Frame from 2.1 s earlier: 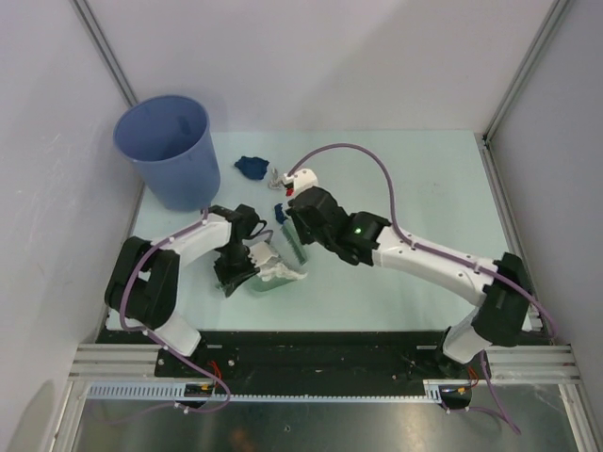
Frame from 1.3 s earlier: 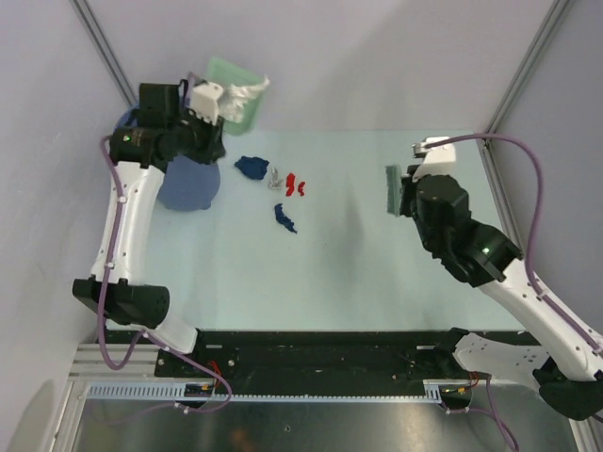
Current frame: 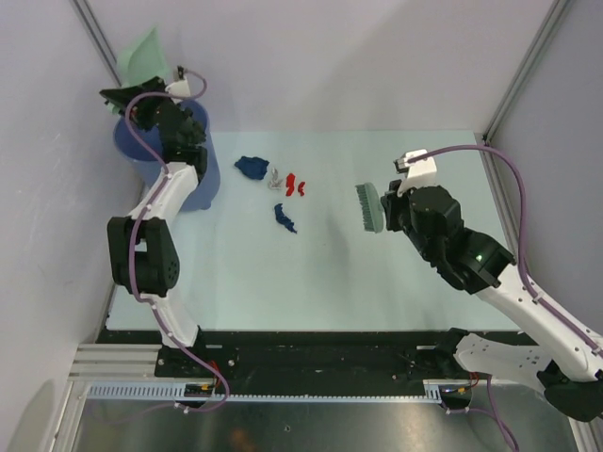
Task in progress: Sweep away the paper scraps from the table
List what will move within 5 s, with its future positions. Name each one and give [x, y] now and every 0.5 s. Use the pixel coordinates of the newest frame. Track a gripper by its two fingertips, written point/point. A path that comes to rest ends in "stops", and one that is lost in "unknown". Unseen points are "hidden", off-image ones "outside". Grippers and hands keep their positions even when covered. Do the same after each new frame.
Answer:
green dustpan: [141, 66] [122, 53] [144, 95] [200, 186] [220, 230] [236, 267] [250, 266] [266, 250] [234, 147] [170, 81] [118, 87]
green hand brush: [375, 207] [341, 192] [302, 171] [293, 194] [309, 233] [336, 235] [319, 239] [305, 210] [346, 183] [341, 197] [316, 216]
thin blue paper scrap: [285, 218] [285, 218] [285, 218] [286, 228] [293, 252] [299, 261] [283, 272] [264, 297] [273, 300] stops
grey paper scrap: [275, 179] [275, 179] [275, 179] [275, 179] hidden [282, 246] [282, 246] hidden hidden hidden hidden
larger red paper scrap: [290, 184] [290, 184] [290, 184] hidden hidden [304, 246] [286, 254] [257, 259] [233, 165] hidden hidden
smaller red paper scrap: [301, 188] [301, 188] [301, 188] hidden hidden [312, 246] [292, 254] [262, 257] [237, 165] hidden hidden
robot's left gripper: [103, 94]/[107, 100] [76, 92]/[81, 101] [104, 134]/[113, 141] [160, 226]/[168, 231] [183, 260]/[189, 266] [195, 283]/[198, 289] [207, 279]/[210, 285] [226, 279]/[229, 284] [239, 196]/[244, 201] [129, 125]/[139, 130] [81, 111]/[86, 121]
robot's right gripper: [385, 197]/[386, 197] [359, 188]/[360, 188] [304, 167]/[305, 166] [282, 196]/[282, 195] [299, 245]/[299, 245] [337, 204]/[338, 204] [302, 231]/[303, 231] [307, 195]/[308, 195] [376, 160]/[377, 160] [353, 182]/[354, 182] [323, 205]/[324, 204]

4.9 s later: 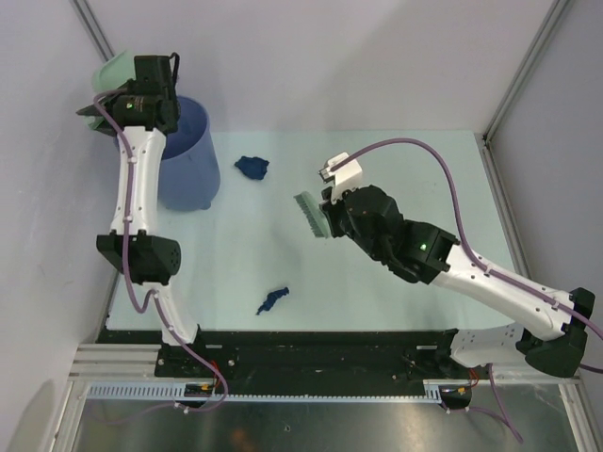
green dustpan: [115, 83] [126, 92] [121, 62] [134, 90] [150, 117] [170, 136] [175, 145] [189, 171] [218, 223] [247, 270] [255, 264]
green hand brush: [317, 215] [312, 211] [294, 149] [266, 160] [273, 196] [293, 235] [278, 321] [281, 267] [314, 222] [338, 199] [285, 234]
wide blue paper scrap: [252, 168] [252, 168] [252, 168] [254, 168] [263, 178] [284, 222] [286, 227] [290, 225] [290, 224] [282, 223] [250, 224]
thin blue paper scrap: [273, 300] [273, 300] [273, 300] [273, 300] [273, 300] [273, 300] [273, 300] [289, 262] [295, 247] [293, 245] [266, 257]
robot's left gripper: [82, 115]/[89, 124] [94, 108]/[96, 118] [77, 92]/[83, 102] [92, 139]/[101, 145] [113, 165]/[122, 170] [133, 178]/[142, 184] [136, 187]/[144, 192] [144, 208]/[151, 213] [180, 254]/[185, 260] [206, 288]/[209, 294] [215, 280]/[218, 286]
robot's right gripper: [324, 203]/[325, 202] [319, 205]/[320, 205] [293, 150]/[294, 150] [253, 164]/[253, 163] [276, 216]/[276, 215] [294, 239]/[295, 238] [276, 311]/[276, 310] [267, 244]/[268, 243] [293, 218]/[293, 217] [344, 182]/[344, 182] [280, 221]/[280, 221]

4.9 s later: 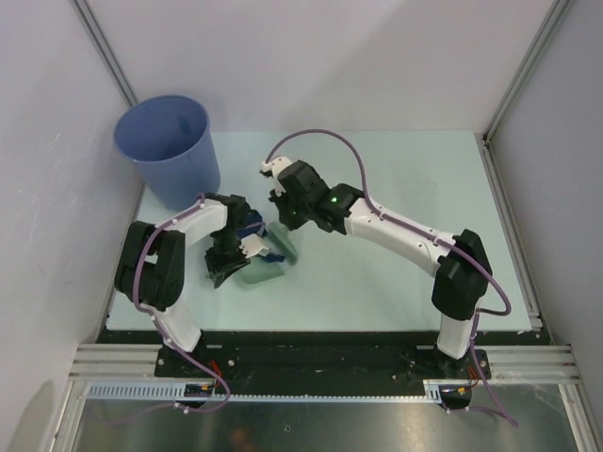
green dustpan: [254, 265] [255, 258] [225, 260] [228, 243] [228, 241] [236, 238] [244, 228] [235, 141] [129, 74] [99, 60] [95, 59]
green hand brush: [284, 239] [295, 189] [288, 185] [249, 210] [279, 164] [279, 201] [283, 175] [346, 148] [341, 177] [333, 187] [329, 190]
wide blue paper scrap: [250, 224] [251, 222] [251, 226] [240, 232] [250, 226] [256, 226] [253, 229] [247, 142] [172, 99] hidden hidden
thin blue paper scrap: [269, 256] [247, 268] [216, 271] [218, 253] [221, 251] [229, 249] [238, 236] [233, 155] hidden hidden hidden
robot's left gripper: [214, 281]/[217, 287] [216, 278]/[220, 283] [186, 288]/[191, 293] [189, 269]/[193, 273] [194, 267]/[198, 272] [199, 264]/[203, 269] [212, 254]/[217, 259] [218, 184]/[224, 188] [102, 123]/[112, 129] [49, 86]/[54, 98] [57, 77]/[61, 88]
robot's right gripper: [284, 218]/[285, 217] [306, 173]/[306, 173] [279, 172]/[279, 171] [245, 208]/[245, 208] [284, 143]/[285, 143] [258, 196]/[259, 196] [291, 159]/[291, 159] [382, 133]/[383, 133] [351, 175]/[352, 175] [342, 180]/[343, 180] [339, 182]/[340, 182]

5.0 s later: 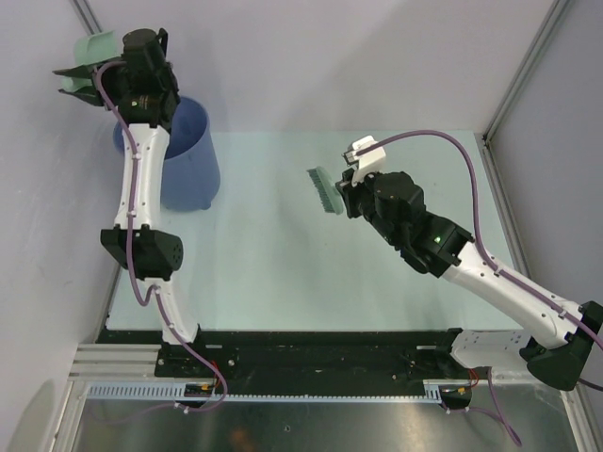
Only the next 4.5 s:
green dustpan: [94, 58] [179, 59] [280, 187] [275, 241] stops
green hand brush: [329, 190] [342, 186] [367, 186] [354, 198] [315, 226] [293, 242] [289, 245] stops
robot's left gripper: [59, 76]/[62, 87] [125, 90]/[131, 99] [241, 213]/[246, 219] [241, 252]/[256, 272] [213, 208]/[240, 229] [193, 225]/[224, 243] [196, 224]/[226, 242] [212, 239]/[237, 258] [211, 229]/[241, 239] [201, 226]/[233, 231]
robot's right gripper: [340, 182]/[340, 182] [355, 178]/[356, 178] [379, 180]/[380, 180] [363, 189]/[364, 189] [298, 216]/[299, 215] [261, 270]/[269, 239] [278, 307]/[271, 270] [352, 233]/[375, 226] [413, 229]/[445, 233] [420, 223]/[451, 228]

